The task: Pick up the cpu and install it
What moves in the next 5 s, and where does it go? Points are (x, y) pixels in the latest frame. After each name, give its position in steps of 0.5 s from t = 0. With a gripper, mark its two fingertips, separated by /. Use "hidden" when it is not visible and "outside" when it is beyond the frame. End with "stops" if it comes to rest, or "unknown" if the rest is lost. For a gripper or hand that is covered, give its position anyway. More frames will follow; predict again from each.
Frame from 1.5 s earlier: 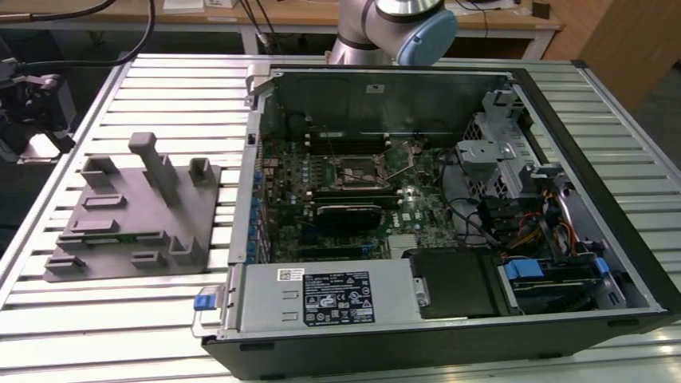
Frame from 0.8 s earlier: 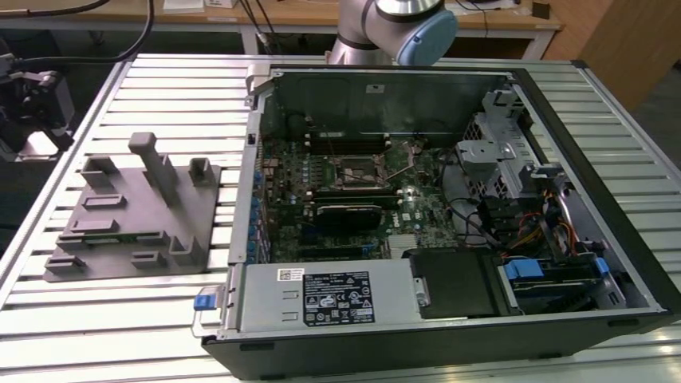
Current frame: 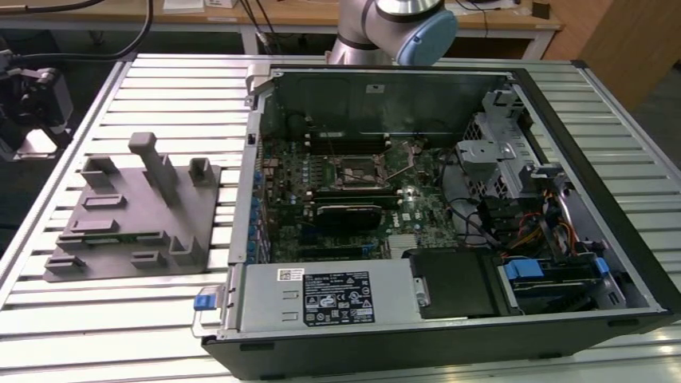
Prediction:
silver CPU chip: (37, 143) (37, 141) (36, 140) (35, 139) (34, 138) (33, 137) (32, 136) (30, 135) stops
gripper: (71, 154)/(35, 155) (71, 153)/(35, 154) (70, 152)/(34, 154) (69, 151)/(33, 152) (69, 150)/(32, 151) (68, 149)/(31, 150) (67, 148)/(30, 149) (66, 147)/(29, 148) (65, 145)/(27, 146) stops

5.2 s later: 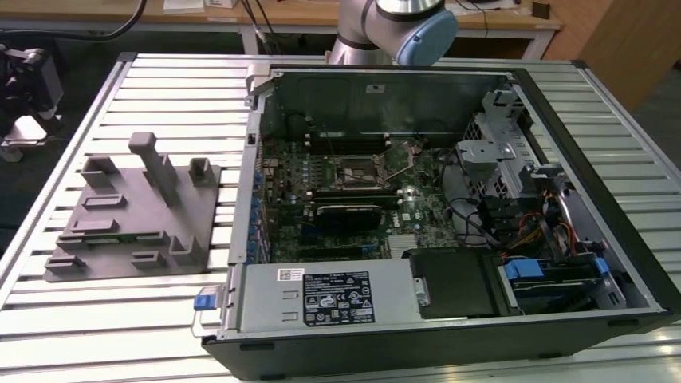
silver CPU chip: (26, 130) (24, 128) (23, 127) (22, 126) (21, 124) (20, 123) (20, 121) (19, 120) (17, 118) stops
gripper: (62, 141)/(24, 142) (61, 140)/(23, 141) (61, 139)/(22, 140) (60, 138)/(22, 139) (59, 137)/(20, 138) (58, 136)/(20, 137) (57, 134)/(18, 135) (56, 133)/(18, 134) (56, 132)/(17, 133) (53, 130)/(14, 130) (51, 127)/(12, 128)

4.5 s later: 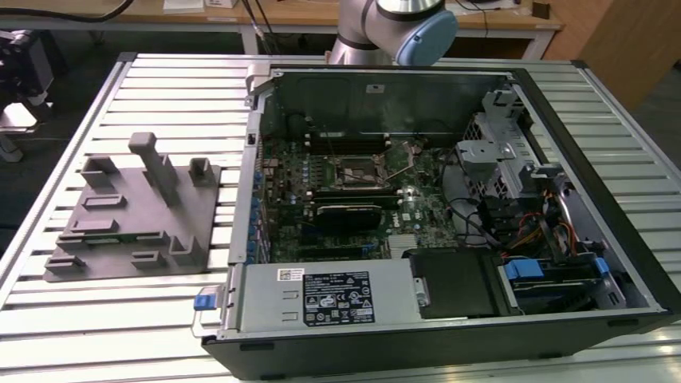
silver CPU chip: (16, 116) (14, 114) (13, 112) (12, 109) (10, 107) (9, 105) (7, 103) (6, 101) (5, 99) stops
gripper: (53, 130)/(14, 130) (51, 127)/(12, 128) (50, 125)/(10, 126) (49, 123)/(9, 124) (47, 121)/(7, 122) (46, 119)/(6, 120) (45, 118)/(5, 119) (44, 115)/(3, 116) (42, 114)/(1, 114) stops

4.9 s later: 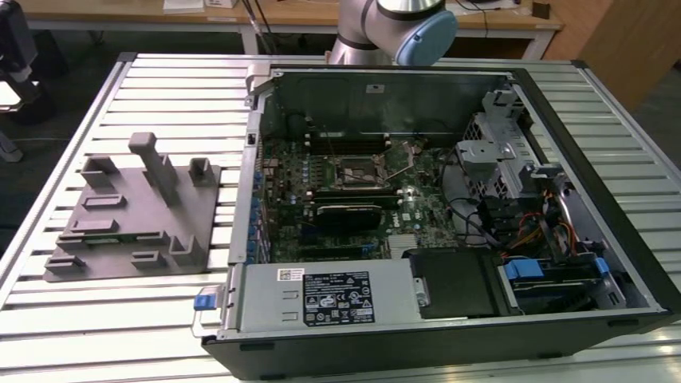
silver CPU chip: (2, 96) (2, 94) (2, 93) (1, 91) (1, 90) (1, 88) (1, 87) (0, 85) (0, 83) (0, 81) (0, 78)
gripper: (40, 110)/outside (38, 108)/outside (37, 107)/outside (36, 105)/outside (35, 104)/outside (34, 103)/outside (33, 101)/outside (32, 100)/outside (31, 99)/outside (29, 95)/outside (25, 90)/outside

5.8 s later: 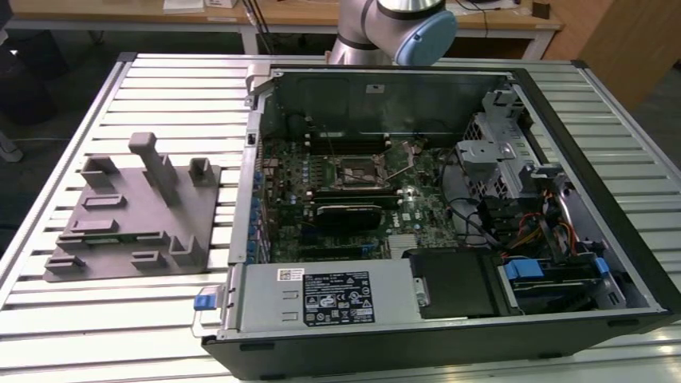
silver CPU chip: hidden hidden hidden hidden (0, 63) (1, 62) (3, 62) (8, 61) (12, 61) (17, 61) (22, 61)
gripper: (19, 81)/outside (18, 80)/outside (19, 79)/outside (24, 79)/outside (30, 80)/outside (35, 79)/outside (41, 79)/outside (46, 79)/(2, 80) (51, 79)/(7, 80) (56, 79)/(12, 80) (61, 79)/(17, 80)

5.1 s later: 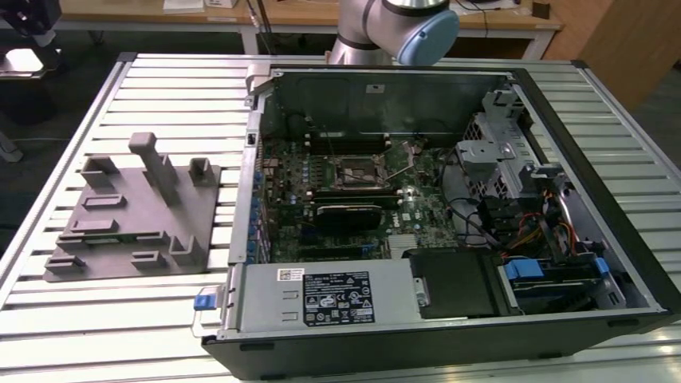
silver CPU chip: (23, 61) (28, 61) (33, 61) (37, 61) (42, 61) (47, 61) (52, 61) (57, 61) (62, 62) (66, 62) (70, 62)
gripper: (62, 79)/(17, 80) (66, 79)/(22, 80) (70, 79)/(26, 80) (75, 79)/(31, 80) (79, 79)/(35, 80) (84, 79)/(40, 80) (88, 79)/(45, 80) (93, 79)/(49, 80) (97, 79)/(54, 80) (102, 79)/(58, 80) (106, 79)/(62, 80)

